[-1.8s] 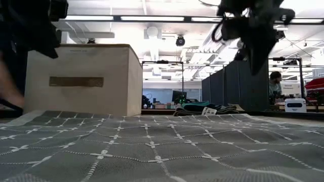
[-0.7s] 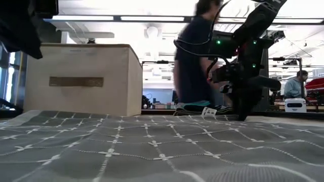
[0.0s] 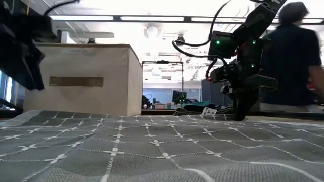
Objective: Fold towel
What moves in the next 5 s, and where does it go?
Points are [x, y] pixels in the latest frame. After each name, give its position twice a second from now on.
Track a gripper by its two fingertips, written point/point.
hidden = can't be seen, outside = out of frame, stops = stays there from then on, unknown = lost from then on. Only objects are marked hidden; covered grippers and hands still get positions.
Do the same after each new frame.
gray checkered towel: [162, 146] [162, 146] [162, 147] [160, 142] [158, 136] [157, 115] [161, 104] [161, 100] [160, 128] [160, 147] [161, 147]
left gripper: [42, 89]/[31, 89] [54, 103]/[48, 103] [39, 117]/[35, 117] [37, 107]/[33, 106] [34, 97]/[30, 96] [23, 52]/[19, 51] [12, 23]/[8, 22] outside outside outside outside
right gripper: [237, 120]/[241, 120] [234, 120]/[238, 120] [234, 120]/[238, 120] [233, 104]/[237, 104] [232, 88]/[235, 88] [257, 45]/[261, 46] outside outside outside outside outside

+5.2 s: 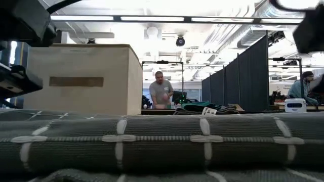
gray checkered towel: [161, 147] [161, 134] [161, 132] [161, 132] [161, 132] [177, 128] [204, 120] [191, 106] [167, 97] [145, 106] [137, 107]
left gripper: outside outside outside outside outside outside outside outside [62, 123]/[53, 123] [68, 123]/[61, 123] [67, 121]/[60, 121]
right gripper: outside [305, 107]/[318, 108] outside outside [304, 119]/[312, 120] [308, 101]/[315, 101] [314, 70]/[319, 70] [249, 34]/[254, 34] [180, 14]/[184, 15] [113, 46]/[116, 49] [103, 41]/[106, 44]

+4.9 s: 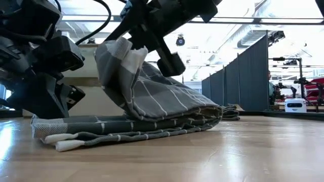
gray checkered towel: [139, 107] [131, 106] [123, 106] [116, 105] [116, 107] [111, 113] [104, 121] [99, 125] stops
left gripper: [68, 123]/[61, 123] [62, 113]/[55, 114] [56, 104]/[50, 104] [53, 91]/[48, 91] [64, 67]/[60, 67] [57, 82]/[50, 82] [44, 107]/[34, 107] [47, 112]/[37, 112] [74, 87]/[70, 88] [125, 96]/[122, 97] [123, 111]/[119, 112]
right gripper: [102, 44]/[105, 47] [106, 31]/[109, 34] [109, 18]/[112, 21] [119, 13]/[121, 16] [152, 42]/[155, 43] [154, 69]/[158, 70] [147, 95]/[152, 97] [145, 106]/[150, 107] [149, 92]/[153, 93] [167, 112]/[171, 113] [176, 116]/[180, 117]

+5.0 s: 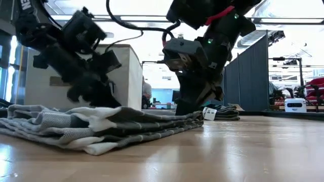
gray checkered towel: [98, 127] [99, 127] [99, 127] [100, 127] [128, 121] [185, 103] [211, 93] [208, 98] [209, 104] stops
left gripper: [123, 111]/[119, 112] [69, 92]/[65, 94] [41, 96]/[37, 98] [35, 109]/[31, 109] [34, 111]/[30, 111] outside outside [6, 118]/[2, 118] [6, 118]/[2, 118] outside outside
right gripper: [176, 116]/[180, 117] [164, 88]/[168, 89] [160, 88]/[166, 91] [157, 106]/[163, 109] [163, 101]/[168, 102] [191, 72]/[195, 72] [201, 69]/[204, 69] [198, 84]/[201, 84] [201, 86]/[204, 86] outside outside

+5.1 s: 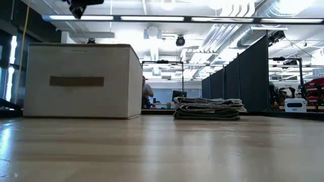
left gripper: outside outside outside [65, 14]/[63, 16] [70, 13]/[68, 15] outside outside outside [61, 33]/[59, 35] [65, 33]/[63, 35] [66, 33]/[64, 35]
right gripper: outside outside [237, 7]/[240, 7] [249, 18]/[252, 20] [262, 27]/[264, 30] [264, 30]/[266, 33] [263, 32]/[265, 35] stops

